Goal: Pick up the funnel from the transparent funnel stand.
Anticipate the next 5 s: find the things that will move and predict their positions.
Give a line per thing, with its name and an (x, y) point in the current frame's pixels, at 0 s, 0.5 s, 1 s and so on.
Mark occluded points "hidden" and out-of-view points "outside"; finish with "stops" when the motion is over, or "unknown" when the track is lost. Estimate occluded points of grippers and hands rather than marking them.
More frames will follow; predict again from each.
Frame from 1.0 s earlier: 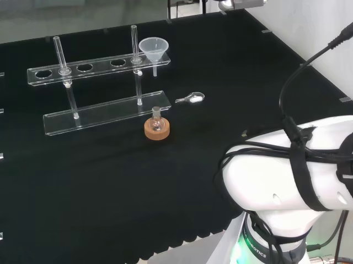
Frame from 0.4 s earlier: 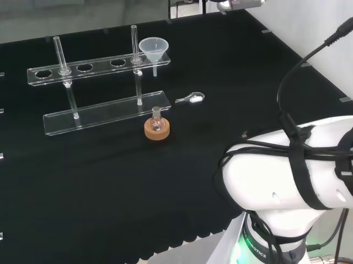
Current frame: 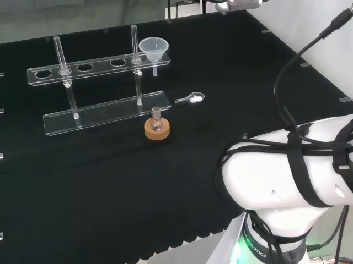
robot's hand: outside outside outside outside outside (140, 20) (138, 35) (139, 39) (142, 45) (145, 47) (144, 49)

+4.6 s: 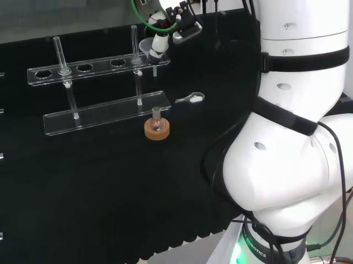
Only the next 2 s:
translucent plastic funnel: (154, 51) (154, 52) (154, 48) (153, 37) (152, 26)
robot's hand: (145, 47) (143, 49) (153, 48) (150, 35) (150, 25)

